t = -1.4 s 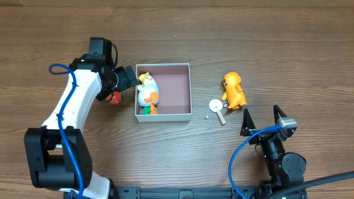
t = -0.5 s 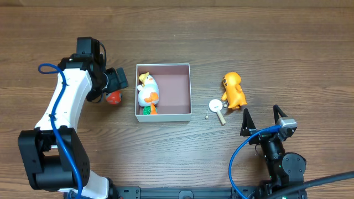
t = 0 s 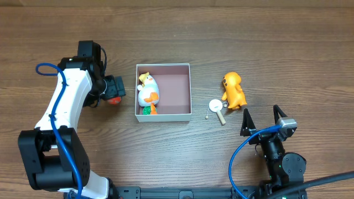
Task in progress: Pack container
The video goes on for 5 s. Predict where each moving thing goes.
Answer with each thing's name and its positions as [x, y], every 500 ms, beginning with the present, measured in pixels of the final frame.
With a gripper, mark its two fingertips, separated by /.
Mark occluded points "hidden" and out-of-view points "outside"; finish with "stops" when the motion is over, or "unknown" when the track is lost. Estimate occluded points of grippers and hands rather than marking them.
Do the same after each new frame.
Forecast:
robot's right gripper: [246, 109]/[275, 106] [246, 109]/[275, 106] [248, 109]/[276, 106] [250, 108]/[278, 105] [252, 98]/[281, 99] [221, 107]/[246, 103] [209, 118]/[233, 111] [213, 117]/[230, 111] [215, 115]/[228, 110] [217, 116]/[228, 113] [219, 119]/[227, 117]

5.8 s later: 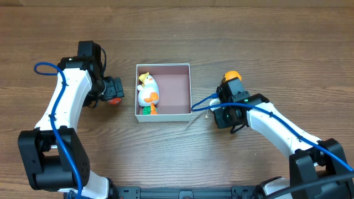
white rattle drum with wooden handle: [217, 109] [216, 94] [183, 91] [169, 85] [165, 79] [171, 76] [170, 84] [170, 88] stops
robot's right gripper: [221, 119]/[223, 118] [221, 104]/[223, 103] [188, 103]/[191, 101] [172, 102]/[174, 100] [172, 86]/[175, 85] [173, 89]/[176, 88] [168, 94]/[178, 91] [170, 80]/[184, 75] [234, 73]/[260, 73] [231, 81]/[254, 80] [234, 92]/[239, 92]

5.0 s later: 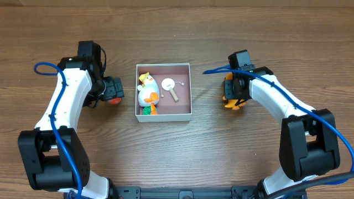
orange toy figure: [234, 91] [219, 75] [183, 76] [166, 80] [170, 83] [169, 96] [172, 96] [175, 96] stops
robot's left gripper: [92, 102]/[119, 95] [92, 102]/[119, 95] [92, 102]/[119, 95] [92, 102]/[119, 95] [92, 102]/[119, 95] [92, 102]/[119, 95] [92, 102]/[119, 95] [92, 102]/[119, 95] [84, 93]/[111, 88] [91, 92]/[118, 87] [103, 93]/[128, 87]
robot's right gripper: [234, 92]/[239, 92] [222, 72]/[225, 72] [176, 81]/[179, 80] [169, 80]/[171, 79] [170, 79]/[178, 76] [166, 80]/[181, 74] [189, 66]/[214, 63] [244, 65]/[275, 69] stops

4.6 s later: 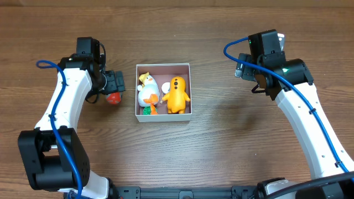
red toy ball: [114, 97] [114, 97] [114, 98] [119, 92] [136, 66] [154, 81] [166, 97] [161, 108] stops
robot's left gripper: [95, 92]/[121, 87] [103, 91]/[128, 85] [109, 96]/[124, 92] [112, 87]/[113, 87] [145, 62]/[146, 62] [173, 77]/[179, 79] [159, 88]/[180, 94] [147, 80]/[169, 83] [102, 77]/[130, 68] [93, 80]/[119, 68] [93, 80]/[119, 67]

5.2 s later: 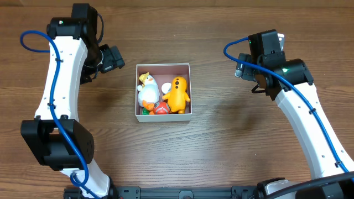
robot's left gripper: [93, 80]/[119, 67] [93, 80]/[119, 67] [93, 80]/[119, 67] [93, 80]/[119, 67] [93, 80]/[119, 67] [93, 80]/[119, 67] [93, 80]/[119, 67] [93, 80]/[119, 67] [93, 80]/[119, 67] [95, 74]/[123, 62] [62, 105]/[101, 97]
robot's right gripper: [246, 65]/[277, 70] [245, 62]/[277, 68] [281, 79]/[319, 85] [310, 122]/[344, 130] [272, 107]/[298, 111] [257, 106]/[284, 108] [252, 107]/[279, 107] stops

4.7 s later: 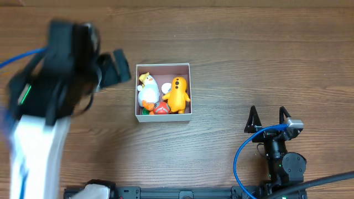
robot's left gripper: [91, 75]/[125, 64] [44, 132]/[84, 130] [37, 195]/[74, 194] [65, 142]/[97, 136] [81, 115]/[114, 114] [92, 111]/[122, 112] [92, 109]/[123, 112] [91, 109]/[122, 111] [85, 110]/[116, 110] stops

